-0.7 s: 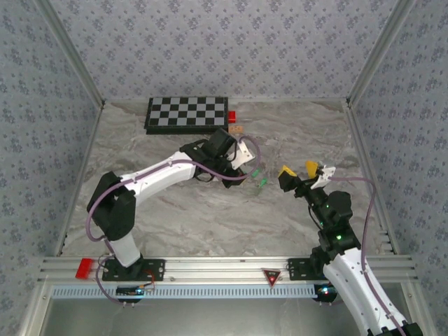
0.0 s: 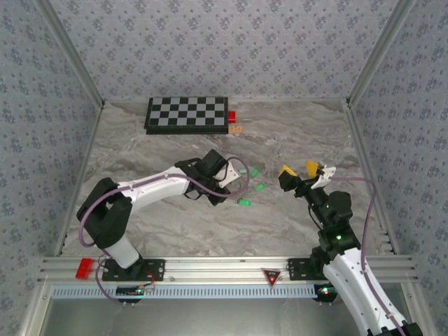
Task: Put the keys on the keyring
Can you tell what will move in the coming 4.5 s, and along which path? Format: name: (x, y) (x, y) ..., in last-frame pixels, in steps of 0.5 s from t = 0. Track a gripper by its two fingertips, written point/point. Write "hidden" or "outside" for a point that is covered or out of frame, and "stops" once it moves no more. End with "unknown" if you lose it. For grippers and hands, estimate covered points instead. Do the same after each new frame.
large metal keyring with green tags: (231, 184) (226, 187) (224, 189) stops
robot's left gripper: (225, 196)/(225, 196) (213, 201)/(213, 202) (209, 207)/(209, 207) (206, 209)/(208, 210) (202, 207)/(208, 211) (166, 160)/(190, 163) (107, 173)/(131, 161) (106, 174)/(130, 164) (120, 163)/(144, 158) (122, 162)/(146, 157)
robot's right gripper: (284, 166)/(306, 163) (284, 166)/(305, 163) (284, 166)/(306, 163) (285, 166)/(306, 163) (285, 166)/(306, 163) (286, 165)/(308, 165) (300, 161)/(325, 167) (306, 167)/(332, 172) (305, 163)/(329, 167) (303, 158)/(328, 161)

